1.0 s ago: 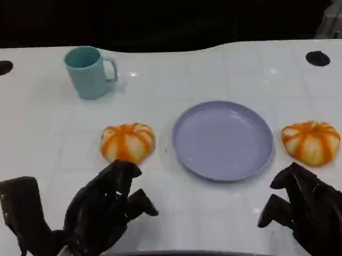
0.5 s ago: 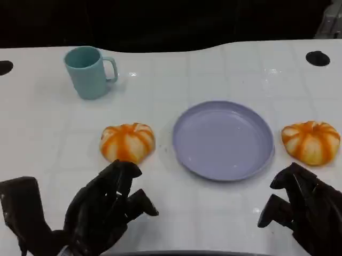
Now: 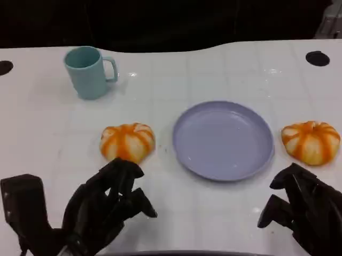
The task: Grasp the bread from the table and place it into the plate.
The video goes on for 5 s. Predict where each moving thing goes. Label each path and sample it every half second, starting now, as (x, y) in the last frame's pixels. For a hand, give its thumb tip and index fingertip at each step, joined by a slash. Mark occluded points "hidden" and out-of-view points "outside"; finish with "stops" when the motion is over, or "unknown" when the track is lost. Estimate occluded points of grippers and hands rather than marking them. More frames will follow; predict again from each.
orange striped bread bun: (128, 144) (128, 144) (128, 144) (128, 144) (128, 144) (129, 145) (131, 145) (148, 120) (183, 98) (220, 110) (226, 127)
left robot hand: (154, 215)/(142, 174) (151, 186)/(156, 158) (130, 172)/(141, 120) (122, 171)/(144, 123) (120, 165)/(141, 126) (122, 164)/(143, 126) (126, 162)/(142, 130) (143, 139)/(157, 109) (176, 119)/(192, 88) (209, 130)/(233, 98) (217, 145)/(243, 113)
right robot hand: (260, 226)/(272, 186) (255, 220)/(268, 181) (255, 218)/(267, 179) (257, 220)/(268, 181) (258, 226)/(269, 186) (259, 230)/(271, 190) stops

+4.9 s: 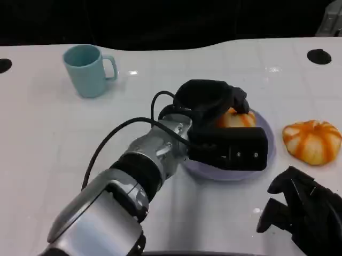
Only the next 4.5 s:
orange striped bread bun: (228, 125) (218, 137) (218, 141) (219, 150) stops
left robot hand: (219, 143)/(245, 111) (212, 153)/(234, 119) (210, 158)/(231, 109) (201, 166)/(229, 108) (191, 172)/(204, 120) (182, 178)/(180, 132) (172, 184)/(156, 143) (164, 203)/(147, 163) (159, 215)/(141, 175) (158, 215)/(141, 176)

